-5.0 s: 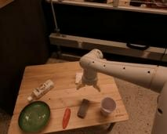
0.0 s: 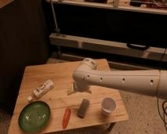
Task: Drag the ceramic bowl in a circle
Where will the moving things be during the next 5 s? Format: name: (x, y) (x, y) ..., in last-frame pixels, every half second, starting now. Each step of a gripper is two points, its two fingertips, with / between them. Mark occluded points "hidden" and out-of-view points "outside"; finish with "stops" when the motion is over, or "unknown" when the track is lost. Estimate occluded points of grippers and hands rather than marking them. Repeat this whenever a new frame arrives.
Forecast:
robot's right gripper: (88, 92)/(69, 94) (85, 92)/(67, 95) (83, 93)/(64, 97) (80, 94)/(61, 100) (76, 95)/(58, 103) (74, 96)/(56, 104) (71, 95)/(53, 104) (69, 94)/(51, 103) (67, 94)/(49, 103) (65, 92)/(48, 102) (62, 94)/(48, 102)

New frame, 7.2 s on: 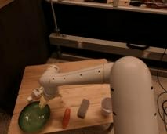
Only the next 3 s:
green ceramic bowl: (34, 117) (35, 116) (35, 115) (36, 114) (36, 113) (37, 112) (37, 112)
robot's right gripper: (58, 98)/(42, 108) (57, 98)/(41, 108) (56, 101)/(40, 111) (54, 102)/(40, 112) (50, 105)/(45, 108) (49, 104)/(48, 105) (49, 103)/(48, 104)

